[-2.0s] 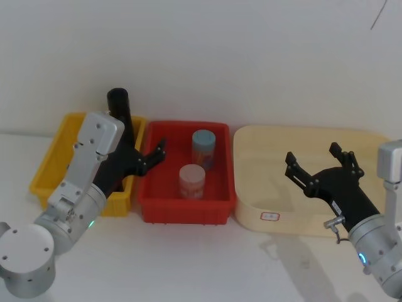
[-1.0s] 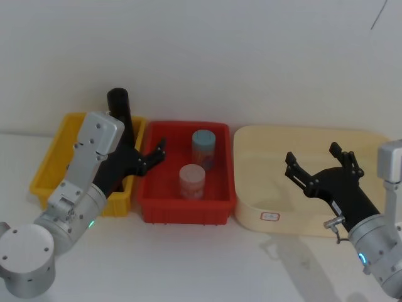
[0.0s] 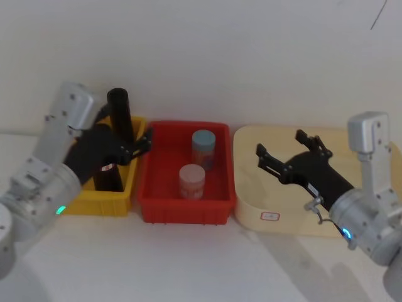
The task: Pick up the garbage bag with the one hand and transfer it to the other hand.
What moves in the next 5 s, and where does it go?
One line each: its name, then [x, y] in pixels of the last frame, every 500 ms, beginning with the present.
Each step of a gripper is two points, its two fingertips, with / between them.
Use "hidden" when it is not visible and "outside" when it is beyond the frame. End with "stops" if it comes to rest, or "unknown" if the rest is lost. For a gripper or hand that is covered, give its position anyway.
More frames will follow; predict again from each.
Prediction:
robot's left gripper: [113, 104]/[154, 129] [51, 101]/[93, 123] [42, 102]/[82, 120] [69, 107]/[105, 123] [83, 122]/[116, 136] [88, 130]/[118, 143] [96, 135]/[113, 142] [98, 137]/[111, 142] stops
robot's right gripper: [258, 144]/[296, 130] [204, 130]/[239, 113] [176, 118]/[209, 102] [161, 115]/[194, 99] [154, 117]/[187, 101] [151, 120]/[183, 104] [154, 136]/[185, 121] [167, 168]/[196, 151] [183, 178]/[210, 161] [181, 185]/[207, 167] [177, 178]/[201, 162]

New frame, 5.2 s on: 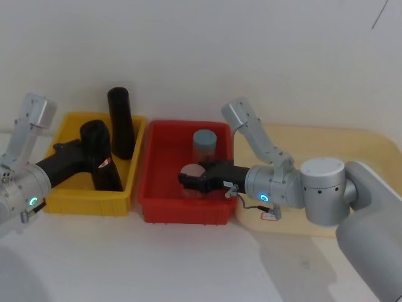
black garbage bag roll with red label: [102, 159] [102, 159] [100, 144] [113, 87] [153, 53] [213, 46] [265, 71] [277, 87] [272, 97] [272, 101] [276, 99]
pink-lidded toothpick jar: [193, 181] [192, 181] [191, 171] [219, 137] [270, 116] [332, 108] [349, 122] [329, 141] [306, 159] [297, 167] [298, 168]
robot's left gripper: [98, 138]/[110, 143] [98, 138]/[110, 143] [98, 122]/[111, 127] [103, 61]/[117, 68] [150, 18]/[163, 26] [215, 19]/[227, 28] [275, 47]/[285, 55] [291, 62]/[300, 70] [278, 73]/[288, 82] [274, 77]/[284, 85] [283, 75]/[293, 83]
robot's right gripper: [178, 175]/[197, 162] [178, 173]/[195, 162] [178, 162]/[196, 150] [199, 125]/[218, 111] [253, 99]/[276, 84] [317, 94]/[345, 80] [341, 104]/[370, 95] [311, 120]/[340, 112] [295, 126]/[332, 116] [279, 122]/[315, 110] [252, 116]/[286, 100]

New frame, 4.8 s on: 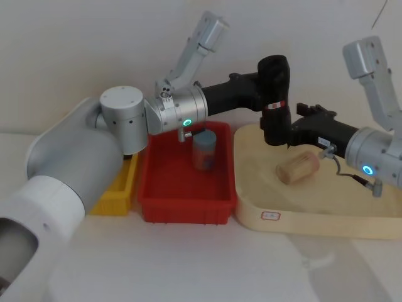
black garbage bag roll with red label: [275, 100] [278, 98] [276, 101] [276, 99] [277, 98] [278, 98] [279, 97] [280, 97] [280, 97] [280, 96] [289, 93]
robot's left gripper: [280, 75]/[289, 83] [284, 76]/[294, 84] [281, 80]/[291, 88] [279, 76]/[289, 84] [282, 74]/[292, 82] [283, 75]/[293, 83] [284, 74]/[294, 82] [284, 74]/[294, 82] [285, 74]/[295, 82] [284, 73]/[296, 83] [279, 69]/[302, 88]
robot's right gripper: [261, 119]/[296, 104] [248, 113]/[282, 96] [253, 113]/[287, 95] [254, 125]/[288, 107] [259, 126]/[293, 110] [265, 120]/[300, 105] [260, 116]/[294, 103] [260, 109]/[287, 99] [263, 107]/[283, 99] stops

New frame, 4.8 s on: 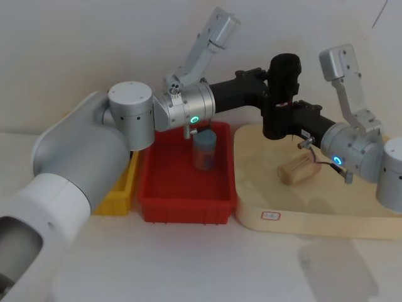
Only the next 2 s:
black garbage bag roll with red label: [281, 96] [298, 89] [327, 81] [338, 122] [343, 138]
robot's right gripper: [263, 106]/[282, 99] [272, 101]/[292, 94] [311, 88]/[333, 83] [334, 84]/[359, 80] [335, 84]/[374, 80]

